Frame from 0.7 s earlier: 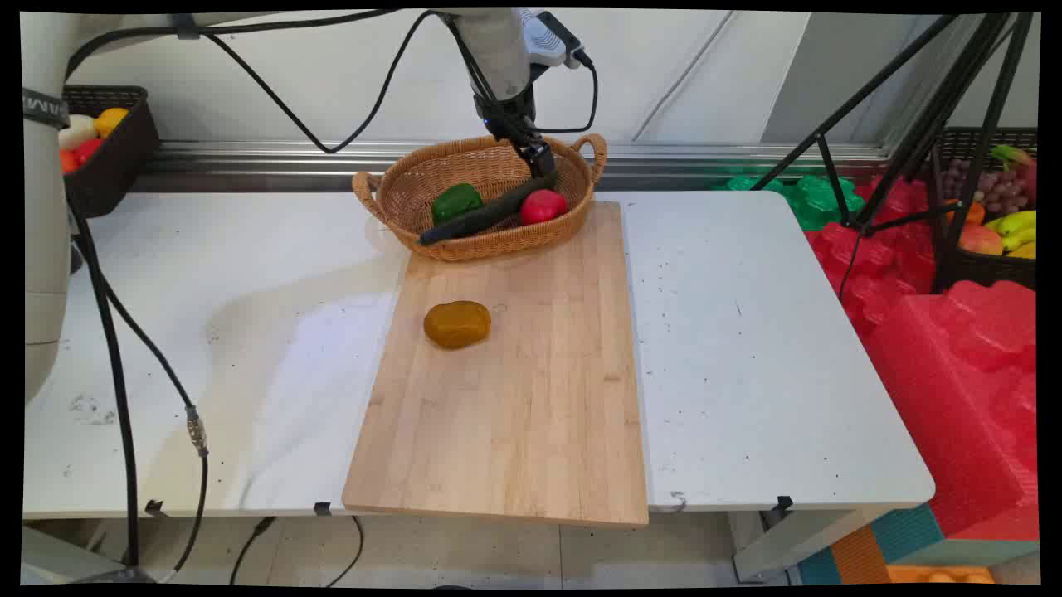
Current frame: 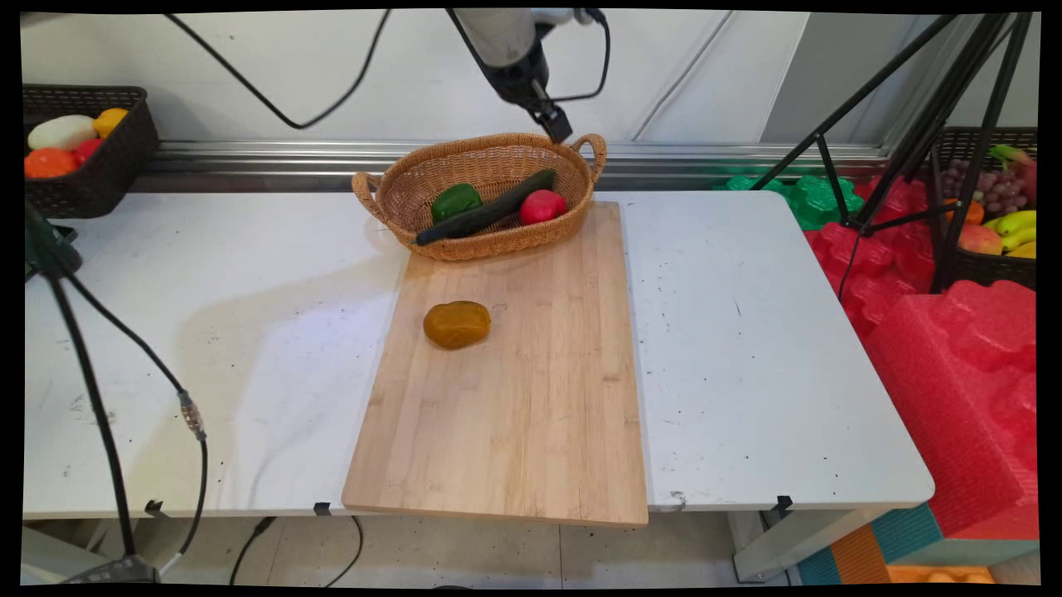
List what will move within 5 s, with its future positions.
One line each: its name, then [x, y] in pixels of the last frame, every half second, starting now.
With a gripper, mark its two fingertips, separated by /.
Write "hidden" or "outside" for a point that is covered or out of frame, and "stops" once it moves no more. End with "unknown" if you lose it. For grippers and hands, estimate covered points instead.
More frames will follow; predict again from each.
black robot gripper: [564, 138]/[553, 124] [532, 176]/[523, 145] [501, 215]/[493, 165] [469, 253]/[463, 186] [434, 287]/[431, 221] [415, 304]/[414, 239] [416, 303]/[412, 239] [428, 308]/[423, 246] [452, 322]/[447, 263] [465, 331]/[460, 278] [466, 337]/[461, 291]

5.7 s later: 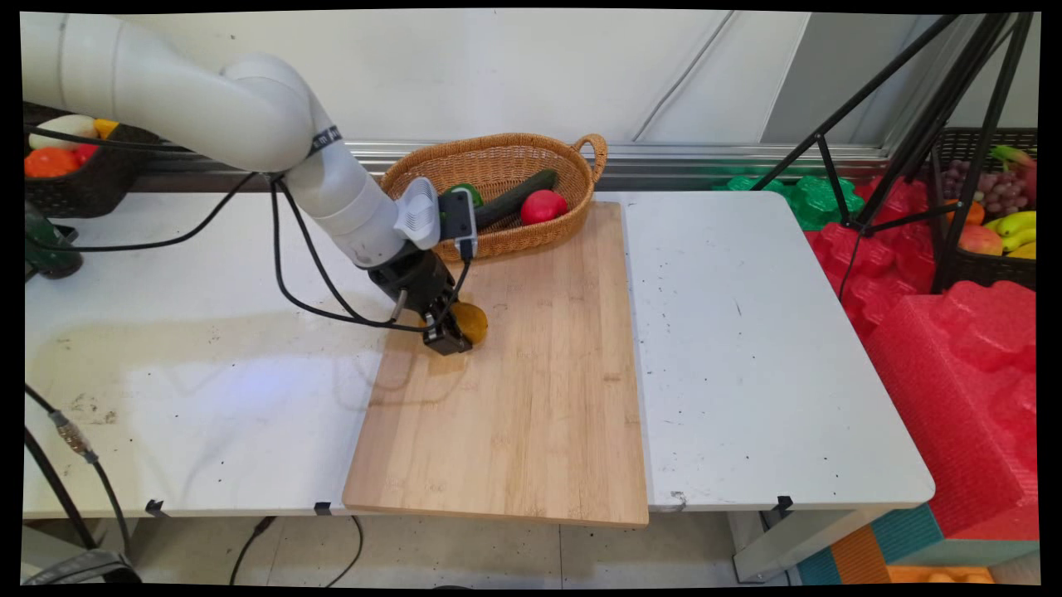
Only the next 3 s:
brown potato: [456, 323] [472, 272] [491, 168] [493, 105] [490, 105] [488, 127] [486, 150]
black robot gripper: [468, 345]/[461, 308] [485, 296]/[477, 257] [508, 192]/[499, 157] [514, 124]/[502, 95] [512, 121]/[500, 95] [510, 141]/[497, 118] [507, 161]/[495, 141]

